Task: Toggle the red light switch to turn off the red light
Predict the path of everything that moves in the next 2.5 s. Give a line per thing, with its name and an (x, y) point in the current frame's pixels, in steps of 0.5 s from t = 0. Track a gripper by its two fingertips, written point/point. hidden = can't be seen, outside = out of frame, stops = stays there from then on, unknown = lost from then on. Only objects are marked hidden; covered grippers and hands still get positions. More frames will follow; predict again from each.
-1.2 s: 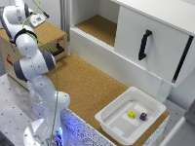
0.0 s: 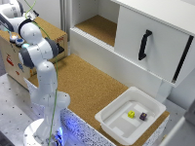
gripper: (19, 26)/(11, 32) (17, 27)/(8, 32) (16, 25)/(7, 31) (13, 27)/(8, 30) (11, 29)/(11, 29) (11, 30)/(11, 30)

